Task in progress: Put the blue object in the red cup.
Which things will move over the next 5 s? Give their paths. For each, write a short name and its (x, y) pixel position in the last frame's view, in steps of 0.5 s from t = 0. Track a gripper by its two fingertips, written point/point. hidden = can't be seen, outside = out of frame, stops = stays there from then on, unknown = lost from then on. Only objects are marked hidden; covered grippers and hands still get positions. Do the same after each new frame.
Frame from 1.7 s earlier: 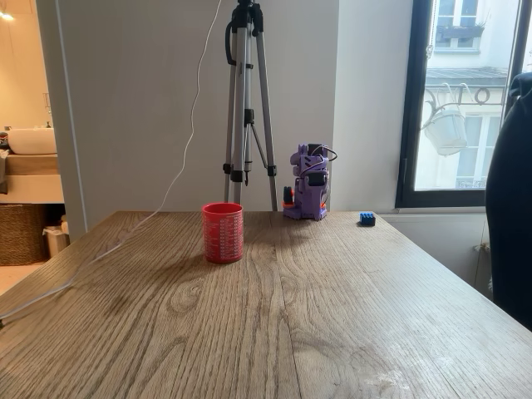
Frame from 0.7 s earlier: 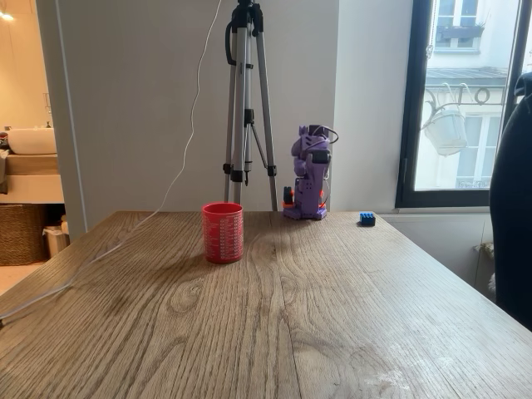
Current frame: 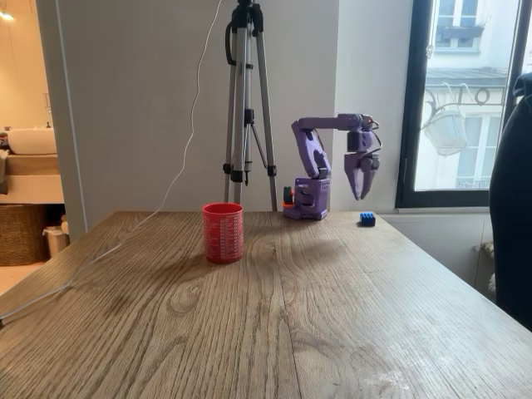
blue toy block: (367, 219) (367, 219) (367, 219) (367, 219) (367, 219) (367, 219) (367, 219) (367, 219) (320, 193) (273, 167) (225, 141)
purple robot gripper: (357, 199)/(362, 199) (359, 206)/(371, 207) (360, 212)/(379, 214) (354, 217)/(377, 220) (349, 221)/(375, 225) (351, 221)/(375, 225) (355, 221)/(375, 224) (359, 220)/(375, 223) (315, 192)/(324, 198) (271, 163)/(274, 173) (227, 135)/(224, 149)

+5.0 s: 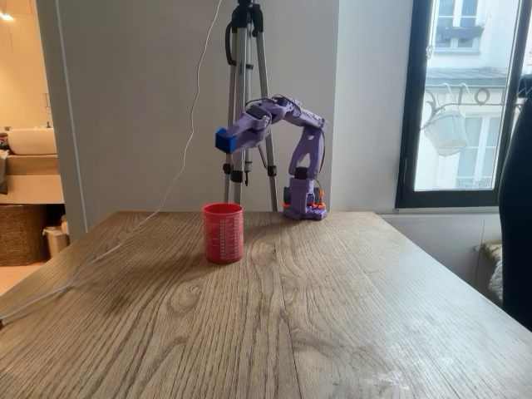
blue toy block: (225, 141) (236, 150) (233, 161) (226, 172) hidden hidden hidden hidden hidden hidden hidden
purple robot gripper: (227, 135)/(224, 149) (238, 145)/(234, 158) (235, 156)/(231, 169) (227, 167)/(224, 179) (224, 174)/(222, 184) (223, 180)/(223, 186) (222, 185)/(224, 189) (244, 183)/(247, 186) (282, 177)/(284, 179) (319, 170)/(322, 173) (321, 189)/(324, 191)

